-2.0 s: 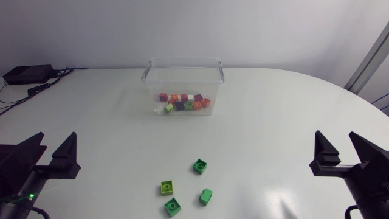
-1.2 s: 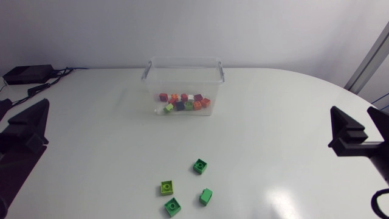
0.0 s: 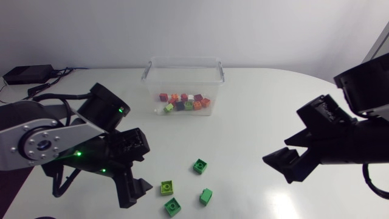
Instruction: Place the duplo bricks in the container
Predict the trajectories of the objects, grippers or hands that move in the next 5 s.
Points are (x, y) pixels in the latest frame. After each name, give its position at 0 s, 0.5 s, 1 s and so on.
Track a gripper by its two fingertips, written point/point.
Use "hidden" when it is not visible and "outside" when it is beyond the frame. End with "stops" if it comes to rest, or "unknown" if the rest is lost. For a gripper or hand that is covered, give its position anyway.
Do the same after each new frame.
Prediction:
lime green duplo brick: (167, 187) (167, 187) (167, 187) (162, 177) (146, 133) (145, 85) (160, 66) (172, 96) (182, 100) stops
green duplo brick: (200, 166) (200, 166) (200, 166) (200, 166) (200, 166) (204, 151) (212, 116) (215, 75) (204, 56) hidden (207, 96)
robot's left gripper: (142, 163)/(150, 193) (156, 177)/(160, 203) (167, 186)/(169, 201) (168, 185)/(170, 195) (143, 137)/(147, 146) (146, 82)/(151, 88) (161, 62)/(168, 66) (157, 60)/(173, 67) (131, 79)/(149, 98) (139, 138)/(144, 170) (155, 177)/(141, 217)
robot's right gripper: (261, 164)/(285, 146) (239, 191)/(254, 164) (219, 198)/(231, 173) (203, 187)/(215, 165) (195, 178)/(206, 161) (209, 166)/(214, 159) (212, 124)/(218, 119) (214, 85)/(221, 81) (203, 64)/(211, 61) (193, 65)/(205, 60) (206, 60)/(227, 52)

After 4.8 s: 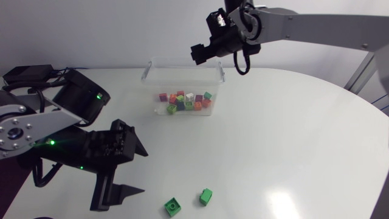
green duplo brick: (173, 207) (173, 207) (173, 207) (174, 207) (162, 194) (143, 161) (126, 113) (134, 68) (157, 57) (160, 85) (161, 101)
green duplo brick: (206, 196) (206, 196) (206, 196) (206, 196) (206, 196) (206, 196) hidden hidden (217, 141) (214, 98) (213, 72)
robot's left gripper: (147, 159)/(142, 197) (161, 190)/outside (175, 195)/outside (178, 199)/outside (168, 202)/(162, 212) (142, 160)/(140, 171) (127, 111)/(129, 121) (132, 67)/(137, 74) (155, 56)/(162, 60) (164, 50)/(174, 55) (141, 39)/(165, 47)
robot's right gripper: (193, 60)/(213, 53) (216, 97)/(235, 84) (222, 158)/(239, 135) (217, 179)/(233, 154) (213, 205)/(227, 178) (204, 209)/(217, 183) (203, 211)/(213, 189) (210, 201)/(215, 191) (216, 149)/(223, 142) (217, 104)/(224, 99) (210, 60)/(219, 56)

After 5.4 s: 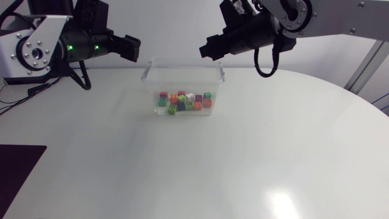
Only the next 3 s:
robot's left gripper: (114, 36)/(143, 46) (91, 44)/(123, 56) (59, 46)/(95, 58) (35, 64)/(73, 72) (12, 80)/(53, 85) (30, 113)/(68, 116) (51, 136)/(84, 138)
robot's right gripper: (203, 55)/(211, 53) (192, 57)/(202, 54) (202, 46)/(226, 37) (271, 41)/(307, 31) (330, 72)/(377, 64) (322, 111)/(365, 107) (303, 136)/(337, 135)

